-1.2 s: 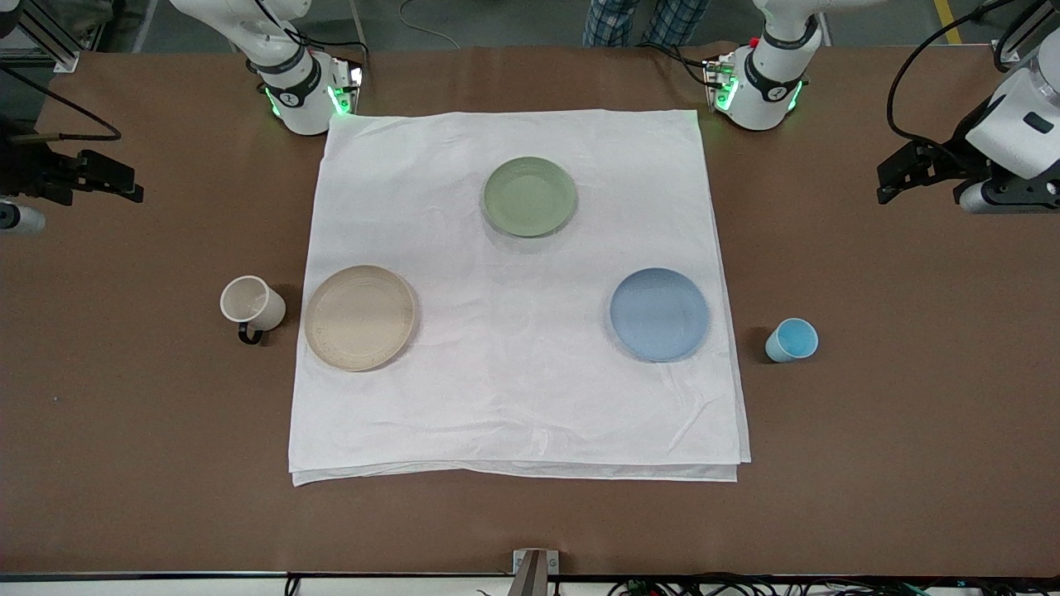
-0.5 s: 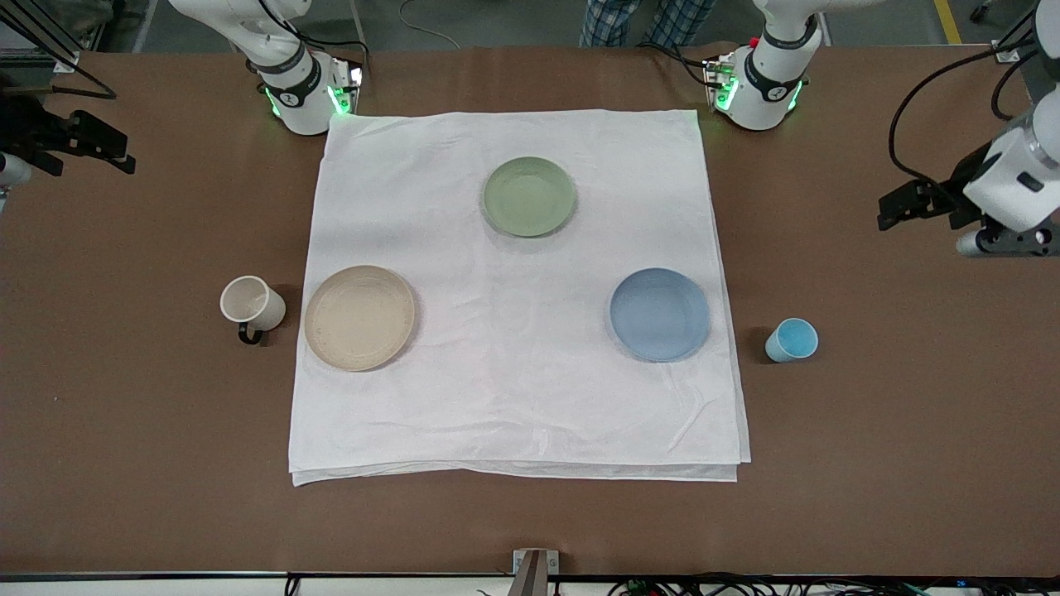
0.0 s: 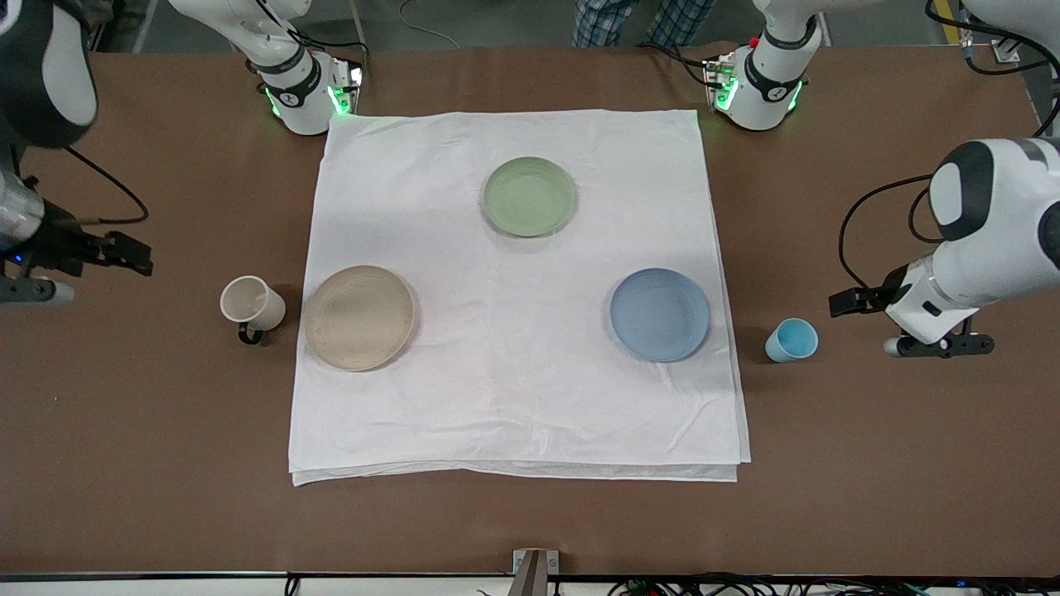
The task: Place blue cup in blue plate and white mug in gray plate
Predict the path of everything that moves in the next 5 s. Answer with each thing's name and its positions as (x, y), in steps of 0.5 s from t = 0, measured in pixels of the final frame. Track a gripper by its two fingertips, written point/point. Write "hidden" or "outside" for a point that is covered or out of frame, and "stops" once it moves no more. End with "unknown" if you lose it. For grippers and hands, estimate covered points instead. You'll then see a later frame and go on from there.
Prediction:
white mug with black handle: (252, 306) (252, 306) (252, 306) (255, 304) (291, 300) (338, 298) stops
blue cup: (792, 339) (792, 339) (792, 339) (793, 338) (747, 321) (684, 299) (669, 303) stops
robot's left gripper: (833, 313)/(885, 311) (811, 339)/(854, 336) (803, 339)/(825, 338) (812, 342)/(813, 342) (755, 315)/(756, 315) (693, 296)/(695, 296) (678, 305)/(694, 302) (738, 325)/(788, 313) (845, 294)/(906, 286) (884, 210)/(952, 205) (889, 196)/(957, 192)
robot's right gripper: (83, 270)/(147, 269) (186, 326)/(233, 326) (220, 326)/(262, 327) (242, 328)/(264, 329) (253, 320)/(262, 321) (331, 324)/(340, 325) (313, 324)/(346, 329) (219, 299)/(269, 303) (114, 222)/(174, 224) (91, 218)/(154, 221) (94, 225)/(158, 228)

